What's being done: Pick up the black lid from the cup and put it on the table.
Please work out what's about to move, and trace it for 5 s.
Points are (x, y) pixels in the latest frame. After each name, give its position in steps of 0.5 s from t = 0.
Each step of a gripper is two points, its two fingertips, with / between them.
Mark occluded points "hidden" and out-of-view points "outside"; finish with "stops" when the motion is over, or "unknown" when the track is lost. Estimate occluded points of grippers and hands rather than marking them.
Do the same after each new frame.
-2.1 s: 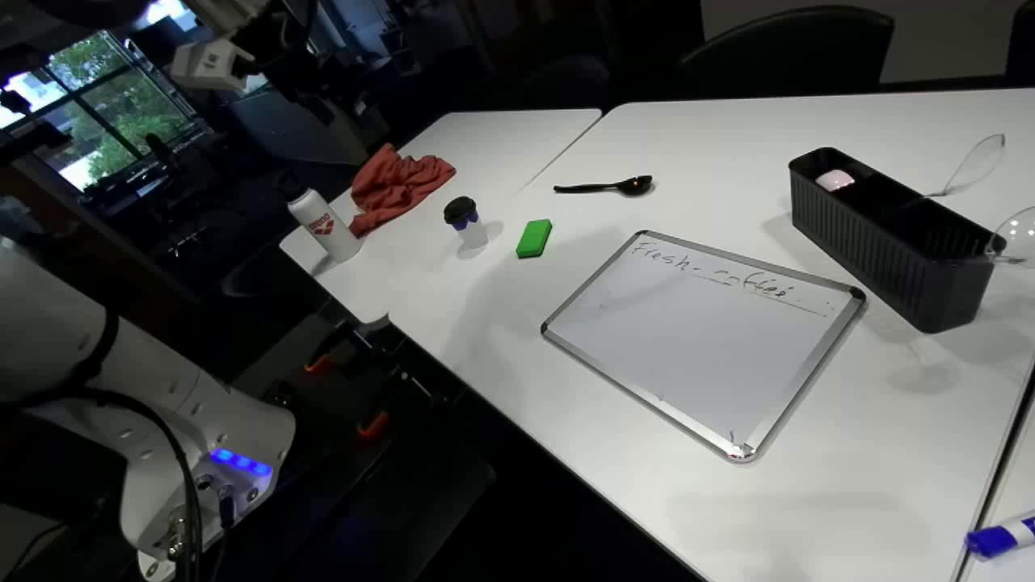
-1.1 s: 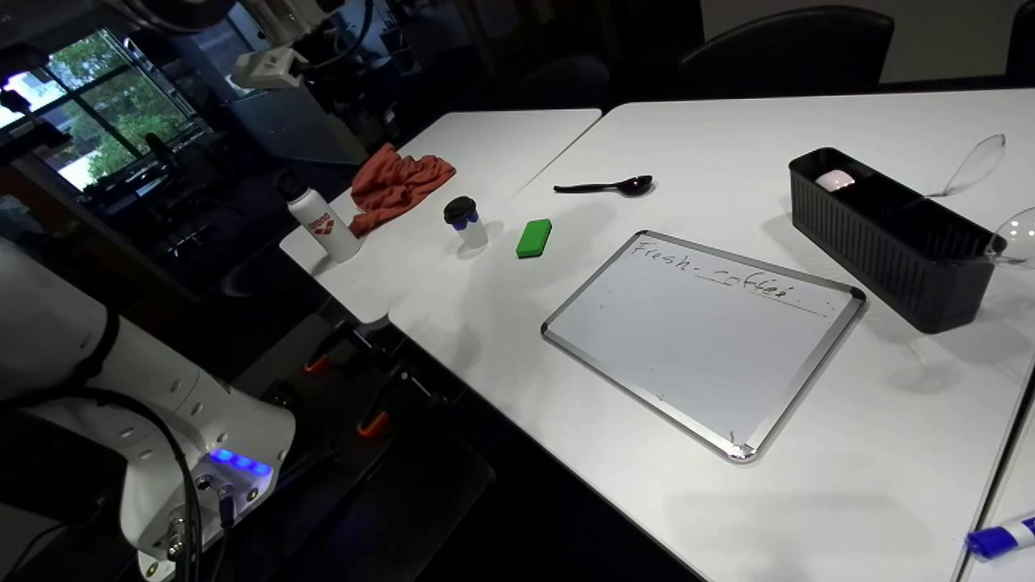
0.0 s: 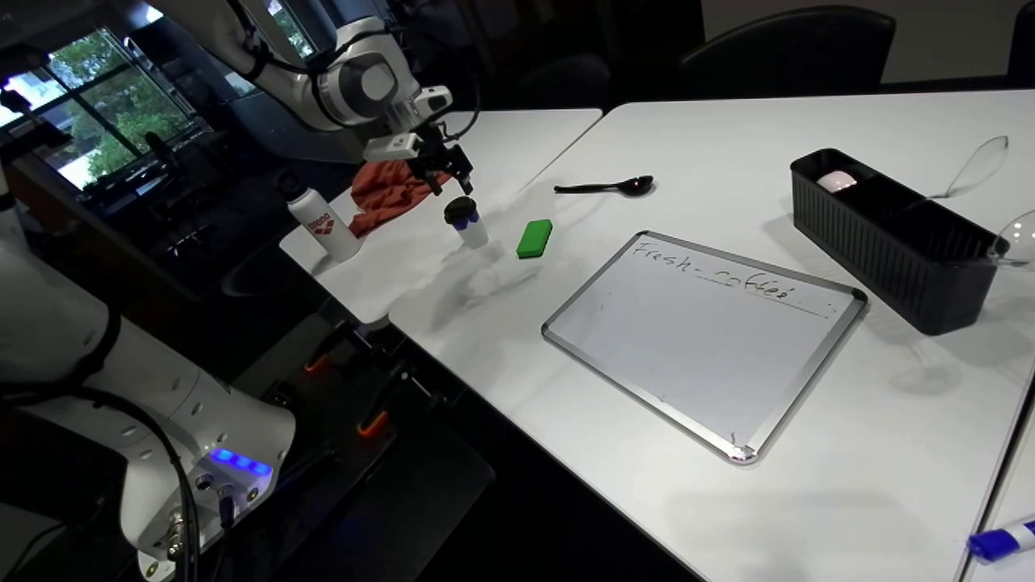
gripper: (470, 192)/(441, 193) (466, 190)/(438, 192) (455, 194)/(430, 195) (461, 197)/(438, 196) (464, 197)/(441, 197) (467, 203)/(443, 202) (467, 206)/(444, 205) stops

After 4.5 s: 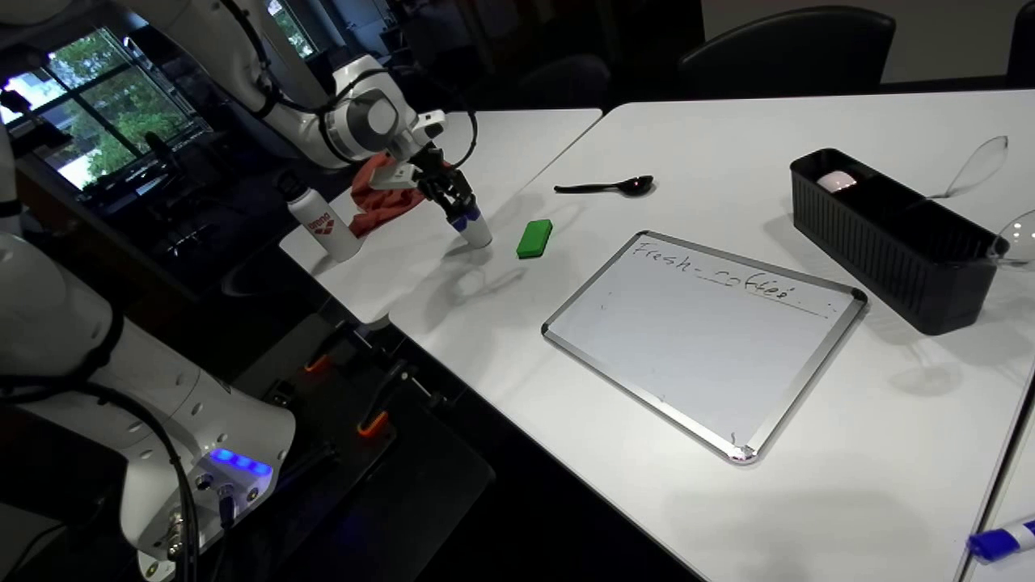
black round lid: (461, 209) (461, 206) (461, 204) (460, 201) (458, 199) (450, 191) (452, 203) (457, 221) (468, 242) (492, 270) (509, 287)
gripper: (471, 211)/(452, 211) (471, 208)/(450, 209) (471, 207)/(450, 207) (470, 203)/(449, 203) (469, 202)/(448, 202) (463, 194)/(442, 194) (457, 201)/(436, 197) (456, 229)/(439, 216) (475, 254)/(461, 233) (497, 284)/(487, 261) (512, 299)/(503, 274)

